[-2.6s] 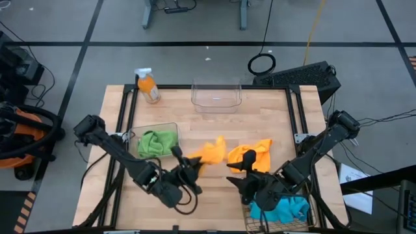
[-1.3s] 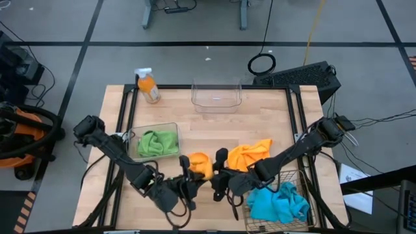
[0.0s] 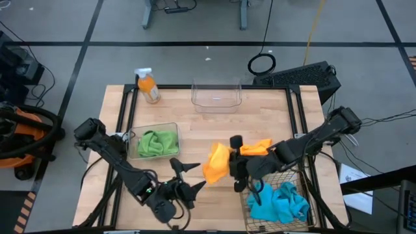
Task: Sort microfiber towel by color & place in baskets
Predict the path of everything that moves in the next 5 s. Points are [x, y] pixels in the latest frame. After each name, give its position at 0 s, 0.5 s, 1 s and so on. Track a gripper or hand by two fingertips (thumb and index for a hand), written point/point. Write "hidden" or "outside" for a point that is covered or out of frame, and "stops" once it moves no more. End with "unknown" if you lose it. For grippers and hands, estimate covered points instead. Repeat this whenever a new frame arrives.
orange microfiber towel: [217, 163] [221, 162] [221, 165] [218, 171] [216, 176] [220, 180] [224, 172] [226, 171] [227, 172] [229, 174] [229, 166]
robot's left gripper: [201, 163]/[206, 181] [207, 146]/[214, 161] [211, 156]/[218, 171] [215, 160]/[220, 175] [223, 169]/[224, 177] [221, 167]/[222, 171] [220, 167]/[221, 168] [221, 168]/[221, 169] [224, 169]/[225, 170] [225, 164]/[227, 179] [235, 170]/[236, 178]
robot's right gripper: [216, 163]/[216, 162] [221, 160]/[221, 159] [220, 170]/[220, 170] [214, 179]/[214, 177] [215, 181]/[214, 179] [221, 182]/[220, 178] [227, 183]/[226, 170] [232, 175]/[232, 158] [234, 168]/[234, 164] [229, 171]/[229, 171] [227, 174]/[227, 174]

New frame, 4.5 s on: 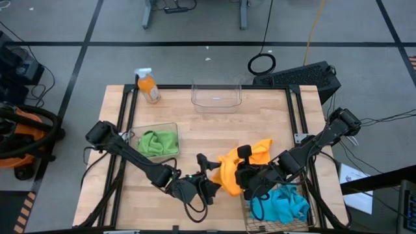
orange microfiber towel: [229, 174] [229, 166] [229, 159] [228, 140] [227, 102] [217, 83] [218, 89] [219, 96] stops
robot's left gripper: [225, 164]/[227, 179] [235, 170]/[236, 178] [233, 169]/[233, 170] [230, 141]/[230, 142] [225, 94]/[226, 95] [211, 82]/[212, 83] [210, 85]/[214, 93] [206, 87]/[211, 98] [204, 101]/[209, 112] [216, 128]/[217, 141] [213, 137]/[214, 150]
robot's right gripper: [229, 171]/[229, 171] [227, 174]/[227, 174] [236, 169]/[236, 165] [247, 156]/[249, 146] [255, 144]/[258, 134] [255, 138]/[258, 131] [255, 138]/[258, 131] [255, 138]/[258, 131] [256, 146]/[259, 138] [255, 154]/[256, 146] [255, 158]/[256, 149]

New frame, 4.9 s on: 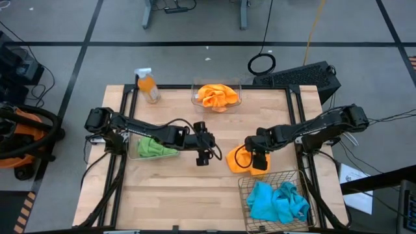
orange microfiber towel: [249, 158] [250, 157] [240, 148] [230, 139] [222, 133] [222, 138] [223, 145] [221, 153] [221, 151] [222, 147] [219, 148]
robot's left gripper: [213, 136]/[214, 149] [216, 137]/[217, 151] [217, 137]/[218, 151] [216, 135]/[217, 148] [221, 124]/[226, 138] [223, 127]/[229, 141] [225, 145]/[225, 146] [221, 151]/[221, 151] [218, 145]/[218, 145] [221, 139]/[221, 140] [224, 152]/[224, 152]
robot's right gripper: [254, 158]/[255, 148] [258, 153]/[259, 149] [246, 144]/[246, 144] [229, 127]/[229, 127] [225, 135]/[225, 135] [224, 145]/[224, 145] [228, 150]/[228, 150] [230, 156]/[230, 154] [236, 164]/[237, 152] [228, 160]/[234, 141] [216, 154]/[219, 141]

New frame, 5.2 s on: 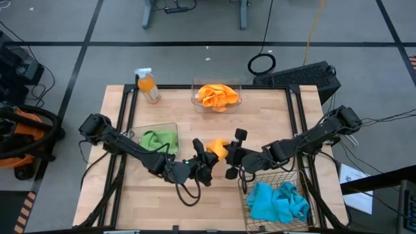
orange microfiber towel: [217, 150] [231, 139] [231, 145] [231, 152] [231, 159] [230, 161] [229, 162] [228, 165] [227, 167] [227, 163] [229, 140]
robot's left gripper: [224, 154]/[224, 155] [217, 150]/[217, 151] [210, 140]/[211, 143] [222, 152]/[221, 159] [223, 146]/[223, 156] [216, 131]/[217, 141] [229, 144]/[231, 159] [229, 143]/[231, 157] [232, 156]/[232, 166] [231, 161]/[231, 162] [230, 154]/[230, 156]
robot's right gripper: [217, 150]/[218, 145] [231, 137]/[231, 137] [241, 156]/[241, 156] [238, 157]/[238, 157] [233, 156]/[233, 155] [236, 160]/[236, 159] [232, 154]/[232, 154] [225, 151]/[225, 151] [223, 153]/[223, 153] [227, 157]/[229, 145] [242, 166]/[243, 149]

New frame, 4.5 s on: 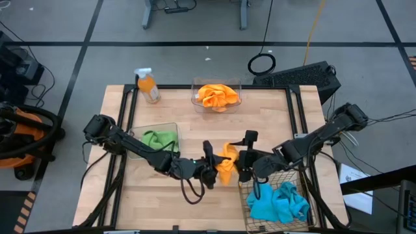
orange microfiber towel: [227, 163] [229, 139] [230, 107] [223, 86] [222, 89] [223, 90] [222, 90] [221, 93] [221, 95] [221, 95] [221, 90]
human hand: outside outside outside outside outside outside outside outside [197, 232]/[198, 222] [201, 232]/[202, 219] [204, 232]/[206, 217]
robot's left gripper: [231, 160]/[231, 162] [230, 154]/[230, 156] [230, 98]/[231, 100] [218, 71]/[218, 72] [222, 83]/[223, 84] [220, 83]/[223, 86] [218, 81]/[223, 86] [216, 83]/[221, 89] [222, 75]/[225, 84] [219, 81]/[220, 91] [221, 76]/[220, 88]
robot's right gripper: [228, 158]/[230, 145] [243, 167]/[244, 150] [254, 161]/[258, 145] [255, 157]/[260, 141] stops

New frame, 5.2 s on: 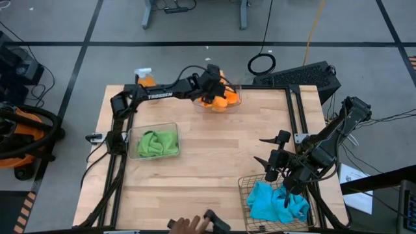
human hand: [205, 232]/[208, 218] [206, 233]/[205, 224] [200, 229]/[203, 213] [201, 229]/[207, 211] [204, 230]/[209, 214] [203, 227]/[206, 212] [194, 224]/[198, 209] [188, 231]/[189, 221] [208, 228]/[212, 215] [198, 231]/[201, 222] [194, 232]/[196, 225]
robot's left gripper: [219, 74]/[216, 87] [227, 77]/[223, 90] [217, 71]/[218, 82] [222, 80]/[222, 88] [218, 88]/[218, 88] [225, 73]/[225, 74] [215, 85]/[215, 86] [206, 91]/[206, 92] [228, 76]/[229, 78] [217, 92]/[218, 94] [211, 99]/[212, 100]

